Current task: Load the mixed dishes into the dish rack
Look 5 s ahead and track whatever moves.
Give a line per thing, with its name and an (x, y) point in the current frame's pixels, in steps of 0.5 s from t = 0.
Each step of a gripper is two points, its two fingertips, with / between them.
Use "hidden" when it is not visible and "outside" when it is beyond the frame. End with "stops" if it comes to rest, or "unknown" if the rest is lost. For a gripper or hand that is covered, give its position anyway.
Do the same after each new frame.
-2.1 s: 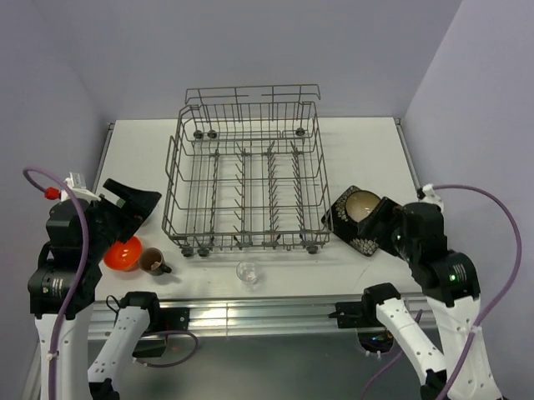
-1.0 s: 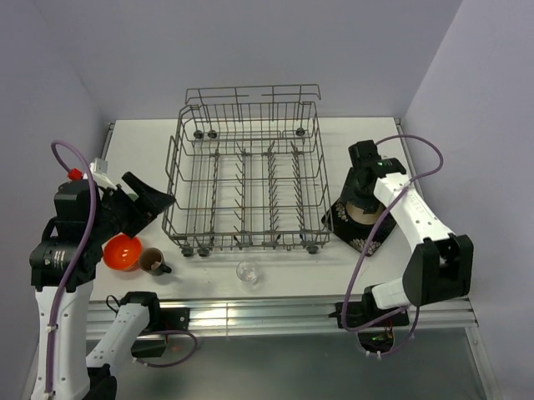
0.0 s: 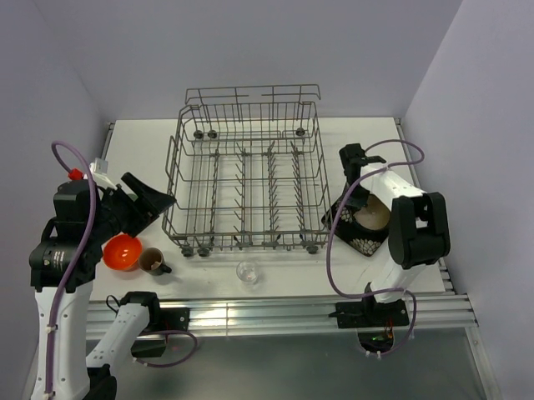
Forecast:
blue floral bowl: (371, 212) (379, 177) (322, 127) (268, 145) (223, 181) (215, 202) (217, 211) (217, 210) stops
robot's right gripper: (354, 212)/(354, 212) (360, 180)/(362, 181) (315, 111)/(317, 111) (212, 150)/(212, 150) (210, 185)/(210, 185) (213, 205)/(213, 206) (211, 208)/(211, 209) (211, 208)/(211, 209) (213, 205)/(214, 206) stops

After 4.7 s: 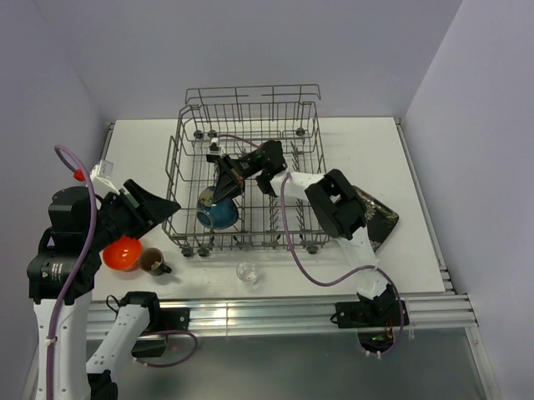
blue floral bowl: (218, 208) (217, 205) (226, 198) (217, 192) (234, 225) (249, 255) (239, 269) (221, 280) (206, 295) (194, 305) (185, 306)
grey wire dish rack: (248, 174) (249, 173) (263, 166) stops
robot's left gripper: (166, 213)/(178, 203) (166, 214)/(179, 204) (167, 213)/(180, 203) (170, 208)/(183, 199) (184, 194)/(190, 193) (212, 211)/(203, 219) (213, 231)/(202, 242) (203, 247)/(191, 258) (184, 271)/(166, 283) (176, 286)/(155, 298) (173, 291)/(153, 303)
robot's right gripper: (213, 202)/(213, 203) (213, 198)/(214, 200) (222, 190)/(222, 192) (209, 189)/(209, 190) (236, 221)/(235, 222) (265, 261)/(263, 261) (250, 274)/(248, 274) (234, 276)/(232, 276) (225, 296)/(222, 296) (215, 302)/(212, 302) (202, 300)/(198, 300)

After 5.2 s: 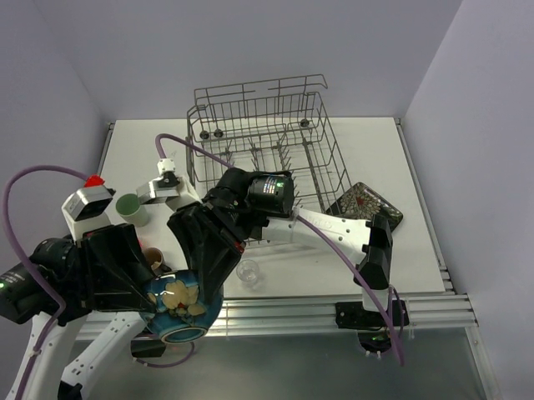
blue floral bowl: (182, 306) (181, 300) (181, 293) (182, 295) (183, 295) (180, 292) (185, 288) (189, 284) (212, 245) (237, 201) (244, 194)
robot's left gripper: (168, 293)/(156, 301) (163, 291)/(152, 300) (168, 284)/(159, 291) (178, 294)/(169, 300) (181, 296)/(173, 301) (182, 294)/(176, 298) (185, 290)/(180, 293) (194, 280)/(190, 281) (222, 239)/(221, 238) (256, 192)/(258, 191) (256, 186)/(257, 185)
robot's right gripper: (201, 299)/(197, 300) (198, 297)/(195, 298) (198, 288)/(195, 288) (196, 289)/(192, 289) (195, 290)/(191, 289) (190, 287)/(186, 287) (187, 273)/(171, 275) (203, 227)/(180, 235) (235, 180)/(231, 178) (272, 194)/(287, 187) (293, 200)/(313, 197)

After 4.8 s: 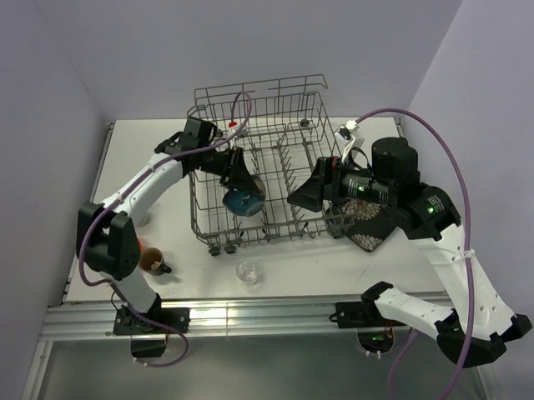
blue floral bowl: (244, 196) (243, 190) (242, 191) (243, 193) (246, 194) (247, 192) (246, 190) (244, 189) (240, 192) (234, 197) (231, 196)
grey wire dish rack: (264, 166) (264, 166) (264, 166) (264, 166) (264, 166) (264, 166) (264, 166) (263, 166) (258, 168) (251, 169) (247, 167)
robot's left gripper: (258, 192)/(259, 192) (254, 186)/(255, 185) (253, 187)/(253, 185) (254, 189)/(254, 188) (260, 191)/(260, 190) (256, 186)/(255, 185) (255, 185)/(255, 183) (254, 182)/(254, 179) (250, 181)/(251, 177) (246, 188)/(245, 176) (240, 187)/(238, 175)
robot's right gripper: (289, 197)/(308, 192) (297, 200)/(318, 198) (297, 200)/(318, 198) (301, 202)/(322, 200) (312, 183)/(339, 190) (316, 183)/(343, 190) (319, 183)/(346, 190) (319, 186)/(346, 193) (320, 188)/(347, 195) stops

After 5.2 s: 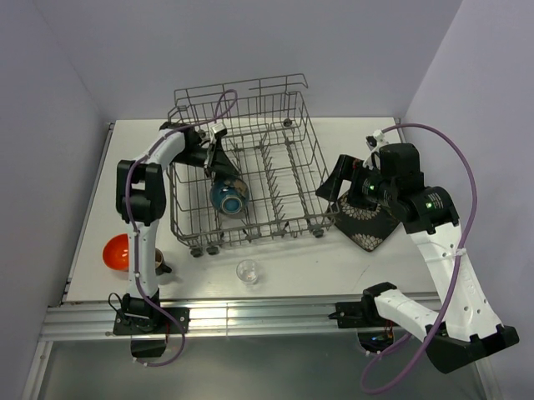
grey wire dish rack: (245, 166) (241, 158) (239, 156) (239, 156) (239, 156) (240, 157) (244, 161) stops
robot's left gripper: (239, 183)/(238, 173) (233, 168)/(242, 163) (221, 169)/(237, 169) (196, 121)/(226, 119) (151, 176)/(180, 160) (152, 199)/(182, 186) (155, 204)/(183, 192) (144, 186)/(173, 171) (159, 178)/(185, 162) (198, 161)/(223, 149) (215, 155)/(241, 146)
robot's right gripper: (318, 191)/(344, 198) (320, 196)/(345, 202) (320, 200)/(346, 206) (322, 201)/(350, 209) (318, 175)/(340, 177) (322, 183)/(322, 183) (322, 197)/(323, 197) (319, 189)/(347, 194) (355, 212)/(381, 228) (356, 233)/(374, 254) (358, 233)/(370, 255)

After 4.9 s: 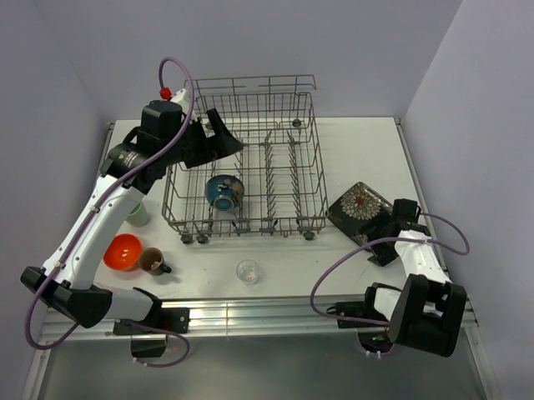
black square floral plate: (365, 217) (360, 204) (360, 200) (361, 201) (363, 189) (370, 172) (373, 152) (352, 140) (317, 134) (294, 140) (289, 136)
robot's left gripper: (214, 155)/(241, 146) (217, 151)/(244, 142) (226, 150)/(251, 141) (238, 149)/(262, 139) (251, 151)/(272, 139) (257, 152)/(276, 139) (262, 153)/(281, 137) (268, 154)/(286, 139) (271, 149)/(289, 135) (273, 152)/(286, 141) (270, 149)/(271, 147)
robot's right gripper: (356, 236)/(369, 258) (365, 228)/(368, 236) (366, 225)/(366, 225) (366, 225)/(366, 225) (368, 215)/(368, 215) (377, 196)/(377, 196) (384, 178)/(384, 178) (364, 165)/(364, 165) (333, 162)/(333, 162) (314, 167)/(314, 167) (309, 163)/(309, 163)

